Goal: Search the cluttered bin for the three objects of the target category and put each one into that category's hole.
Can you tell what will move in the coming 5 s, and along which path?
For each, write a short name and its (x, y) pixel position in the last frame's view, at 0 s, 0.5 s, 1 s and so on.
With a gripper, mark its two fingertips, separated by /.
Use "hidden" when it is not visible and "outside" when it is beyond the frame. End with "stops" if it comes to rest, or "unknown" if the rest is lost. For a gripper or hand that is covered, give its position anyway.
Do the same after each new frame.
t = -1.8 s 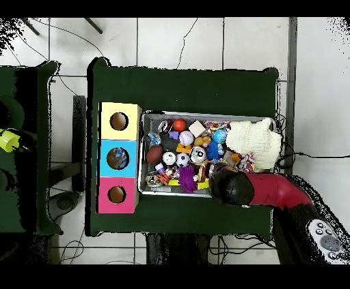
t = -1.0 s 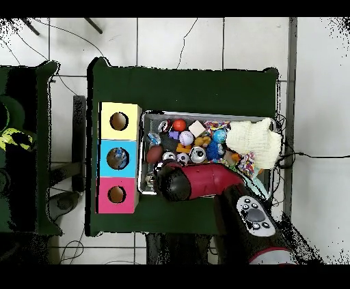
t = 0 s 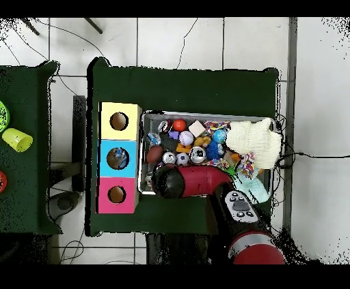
gripper: (164, 169)/(174, 169) (163, 159)/(173, 160) (160, 148)/(170, 149) (161, 142)/(171, 144) (161, 139)/(171, 141) (157, 138)/(166, 141) (152, 136)/(161, 141) (153, 135)/(161, 140) (158, 134)/(166, 140) (164, 137)/(171, 143) (161, 137)/(168, 143)

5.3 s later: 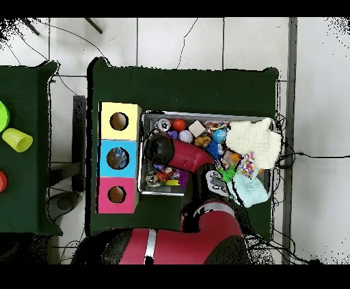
gripper: (159, 134)/(167, 140) (157, 133)/(165, 139) (157, 133)/(164, 139) (156, 133)/(164, 138) (156, 132)/(164, 138) (156, 132)/(164, 138) (155, 132)/(163, 138) (154, 131)/(161, 138) (150, 132)/(157, 138) (153, 133)/(155, 135) (154, 133)/(155, 135)

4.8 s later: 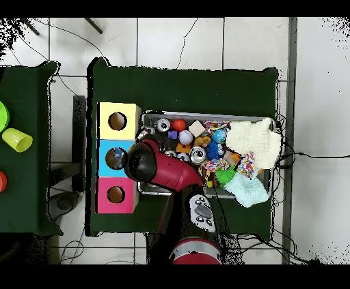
crushed clear plastic bottle with blue label: (153, 138) (150, 139) (144, 142) (139, 145) (134, 148) (125, 151) (129, 152) (135, 150) (130, 151) (127, 152) (126, 152)
gripper: (154, 133)/(155, 135) (153, 137)/(155, 138) (148, 144)/(149, 145) (138, 150)/(139, 150) (136, 152)/(137, 152) (124, 156)/(124, 156) (129, 159)/(130, 159) (138, 153)/(139, 153) (128, 155)/(128, 155) (123, 156)/(123, 156) (123, 156)/(123, 156)

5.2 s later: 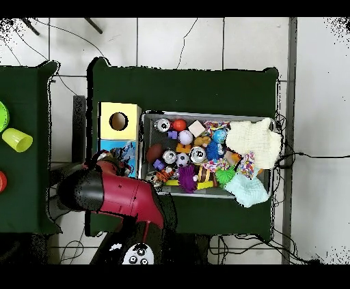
crushed clear plastic bottle with blue label: (126, 152) (129, 152) (131, 148) (131, 147) (132, 147) (130, 146) (127, 145) stops
gripper: (123, 156)/(123, 156) (118, 149)/(128, 155) (121, 142)/(131, 149) (122, 141)/(133, 148) (123, 141)/(133, 148) (125, 143)/(130, 146) (123, 146)/(123, 146) (122, 146)/(122, 146) (126, 144)/(126, 144) (125, 143)/(125, 143) (122, 143)/(122, 143)

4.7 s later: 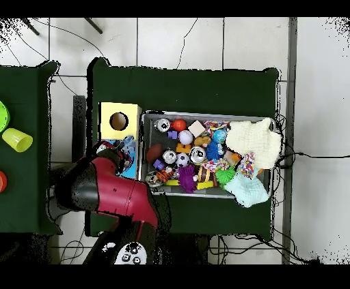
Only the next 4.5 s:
gripper: (123, 143)/(123, 143) (119, 142)/(119, 142) (121, 156)/(121, 156) (125, 163)/(125, 163) (124, 163)/(124, 164) (114, 159)/(123, 165) (118, 161)/(123, 164) (120, 165)/(120, 165) (118, 167)/(118, 167) (109, 182)/(109, 182)

